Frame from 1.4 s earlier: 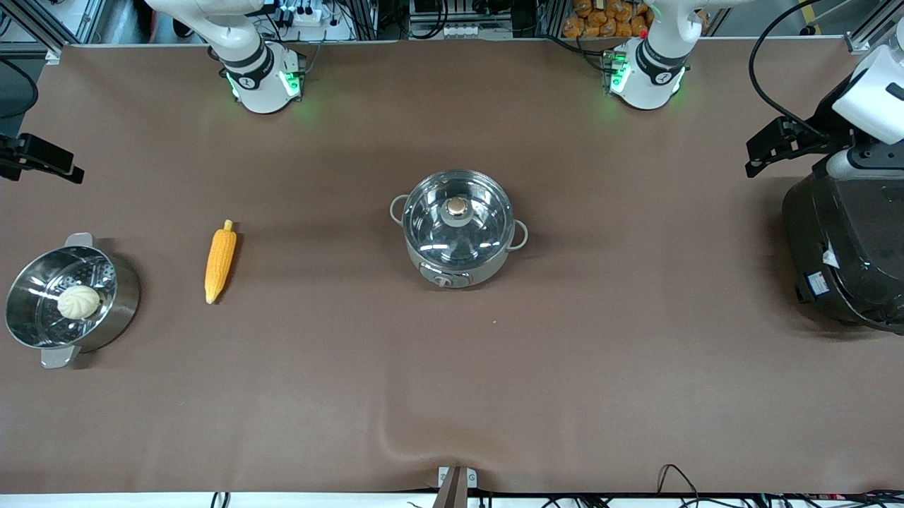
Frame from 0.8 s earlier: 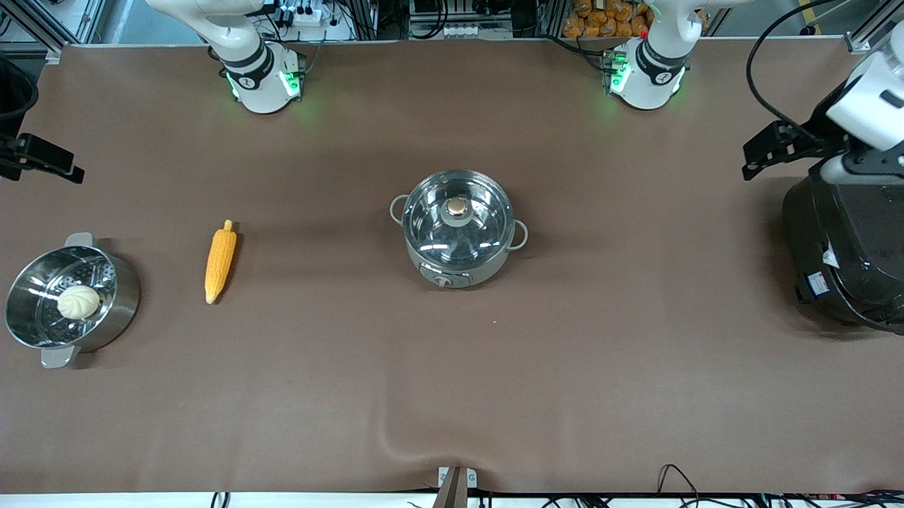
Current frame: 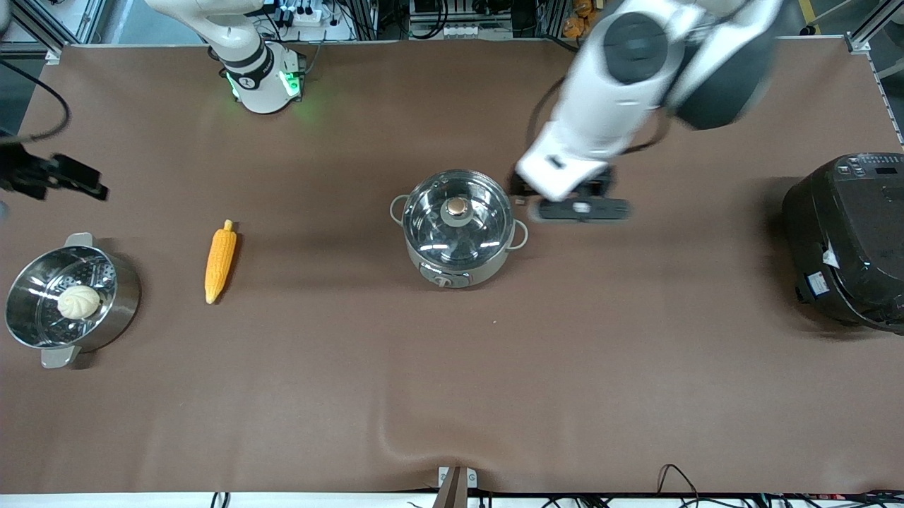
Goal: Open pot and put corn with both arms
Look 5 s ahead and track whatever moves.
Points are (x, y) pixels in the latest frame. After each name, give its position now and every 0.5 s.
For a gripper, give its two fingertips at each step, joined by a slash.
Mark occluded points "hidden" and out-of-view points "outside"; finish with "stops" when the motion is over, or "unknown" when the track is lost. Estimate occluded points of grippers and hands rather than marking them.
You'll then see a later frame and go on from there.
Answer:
yellow corn cob: (220, 261) (220, 261) (220, 261) (220, 261) (220, 261) (220, 261) (209, 259) (238, 250) (366, 219) (449, 223) (455, 235)
glass pot lid with knob: (458, 219) (458, 219) (458, 219) (458, 219) (458, 219) (458, 219) (482, 216) (604, 231) (659, 254) (655, 262) (653, 265)
robot's left gripper: (520, 201)/(572, 201) (445, 218)/(491, 213) (433, 212)/(476, 206) (435, 215)/(476, 209) (439, 214)/(470, 208) (445, 213)/(467, 210) (467, 203)/(491, 199) (596, 222)/(625, 221) (656, 254)/(682, 253) (651, 260)/(672, 258) (651, 262)/(671, 261)
robot's right gripper: (48, 195)/(104, 196) (134, 244)/(178, 247) (176, 250)/(214, 254) (189, 252)/(224, 257) (202, 256)/(235, 260) (218, 256)/(235, 258) (206, 253)/(220, 254) (232, 245)/(248, 245) (365, 209)/(382, 212) (448, 212)/(463, 216) (438, 223)/(470, 233)

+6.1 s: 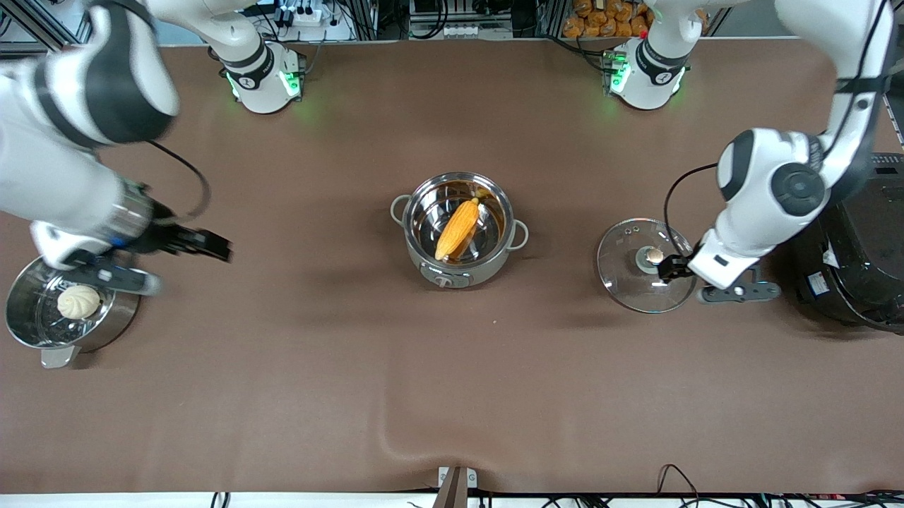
robot's left gripper: (666, 281)/(709, 278) (721, 266)/(777, 260) (740, 237)/(799, 230) (744, 209)/(805, 202) (742, 184)/(802, 178) (748, 187)/(806, 179) (751, 188)/(809, 181) (760, 191)/(821, 183) (764, 189)/(825, 180) stops
robot's right gripper: (180, 249)/(227, 256) (90, 181)/(147, 182) (60, 170)/(117, 172) (49, 170)/(107, 173) (53, 170)/(110, 172) (55, 170)/(112, 172) (54, 170)/(112, 171) stops

